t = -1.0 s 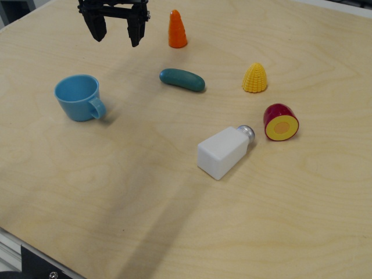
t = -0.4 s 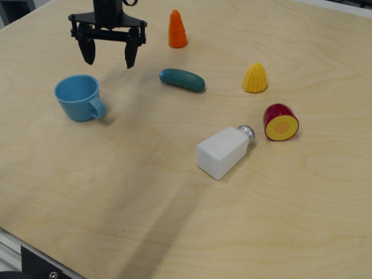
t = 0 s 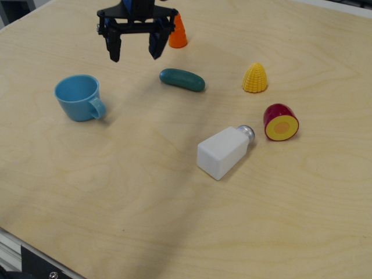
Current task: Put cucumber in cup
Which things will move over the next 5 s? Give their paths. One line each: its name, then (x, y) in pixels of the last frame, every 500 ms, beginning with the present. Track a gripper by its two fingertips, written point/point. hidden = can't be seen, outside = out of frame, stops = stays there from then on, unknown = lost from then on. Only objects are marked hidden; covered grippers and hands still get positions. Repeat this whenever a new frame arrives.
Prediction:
green toy cucumber: (183, 80) (183, 80) (183, 80) (183, 79) (185, 76) (151, 56) (102, 43) (83, 54) (64, 66) (70, 78) (71, 91)
black robot gripper: (116, 62)/(155, 59) (140, 63)/(169, 48) (164, 76)/(186, 56) (174, 92)/(194, 74) (178, 88)/(190, 74) (141, 69)/(156, 55) (90, 57)/(108, 43) (70, 67)/(90, 54) (51, 78)/(71, 65) (52, 82)/(76, 68) (44, 82)/(75, 66)

